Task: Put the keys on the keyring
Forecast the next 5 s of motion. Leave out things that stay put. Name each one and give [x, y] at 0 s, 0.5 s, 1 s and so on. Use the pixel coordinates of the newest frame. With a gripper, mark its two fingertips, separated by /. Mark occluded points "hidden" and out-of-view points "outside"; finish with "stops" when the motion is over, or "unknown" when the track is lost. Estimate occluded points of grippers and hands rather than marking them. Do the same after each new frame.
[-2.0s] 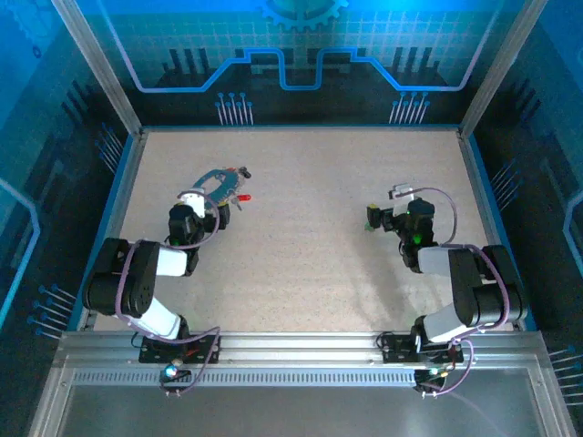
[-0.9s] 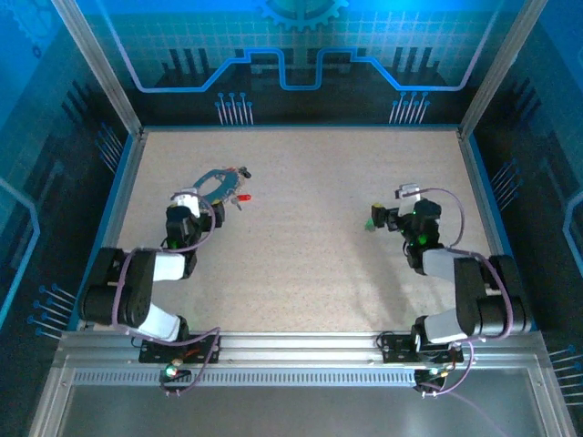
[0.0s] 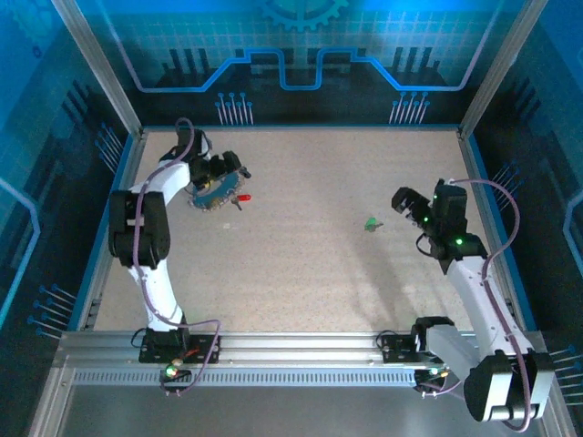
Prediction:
metal keyring plate with keys: [215, 188] [236, 205] [259, 221] [285, 238] stops
robot's left gripper: [212, 180]/[236, 166] [227, 197]/[247, 181] [286, 234]/[306, 220] [258, 209]/[281, 197] [213, 203]/[238, 191] [198, 197]/[226, 186] stops
robot's right gripper: [402, 195]/[429, 212] [380, 209]/[410, 222] [372, 211]/[402, 220] [325, 243]/[334, 242] [287, 249]/[294, 247] [290, 251]/[294, 250] [291, 251]/[296, 250] [292, 252]/[296, 251] [288, 250]/[293, 249] stops

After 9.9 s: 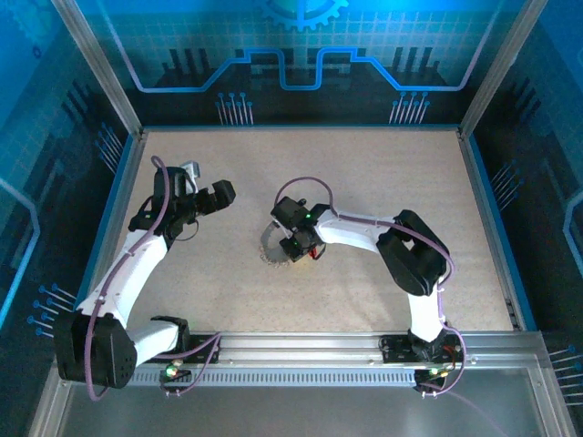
metal keyring plate with keys: [286, 238] [286, 238] [291, 242] [291, 246] [288, 252] [281, 255] [280, 257] [276, 257] [289, 262] stops
robot's left gripper: [202, 200]/[230, 190] [206, 198]/[232, 189] [250, 201]/[265, 212] [271, 217]/[277, 235] [280, 231]/[282, 246] [282, 236]/[283, 248] [283, 241]/[283, 245] [282, 246]/[282, 247] stops
robot's right gripper: [295, 250]/[296, 249] [296, 250]/[296, 249] [296, 228]/[296, 228] [296, 229]/[296, 229] [292, 239]/[292, 239] [286, 240]/[286, 240] [280, 240]/[280, 239] [280, 244]/[280, 242] [291, 241]/[293, 232] [296, 259]/[294, 246] [292, 263]/[289, 248]

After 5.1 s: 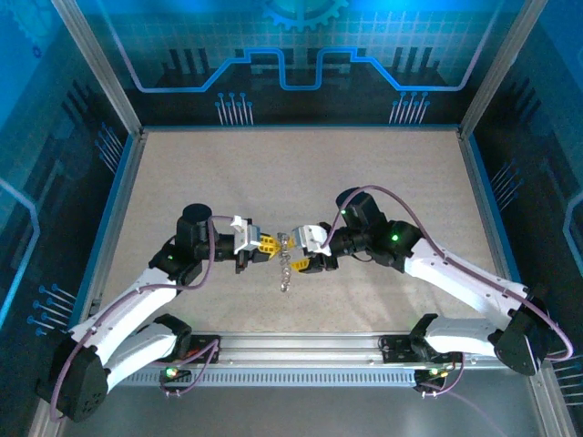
robot's right gripper: [291, 264]/[289, 248] [291, 261]/[288, 240] [289, 268]/[286, 251] [290, 274]/[287, 257] [296, 243]/[296, 237] [290, 245]/[290, 236] [285, 245]/[285, 238] [284, 246]/[284, 239] [284, 247]/[284, 240] [284, 247]/[284, 247] [286, 246]/[286, 246]

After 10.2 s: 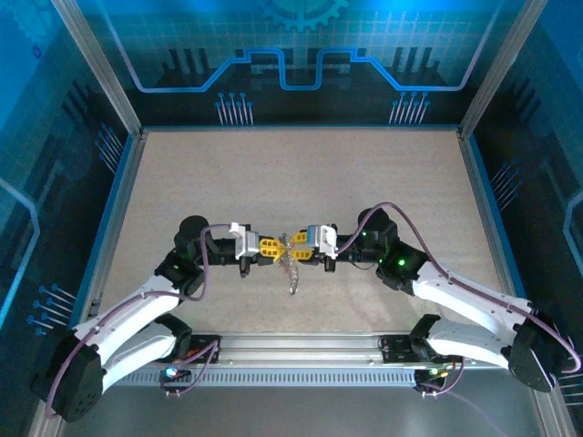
robot's right gripper: [290, 251]/[291, 242] [289, 250]/[289, 246] [288, 252]/[288, 249] [289, 253]/[289, 253] [289, 255]/[289, 255] [311, 241]/[316, 226] [376, 215]/[391, 216] [370, 218]/[380, 221] [366, 224]/[373, 228] [362, 227]/[368, 230] [368, 229]/[368, 229]

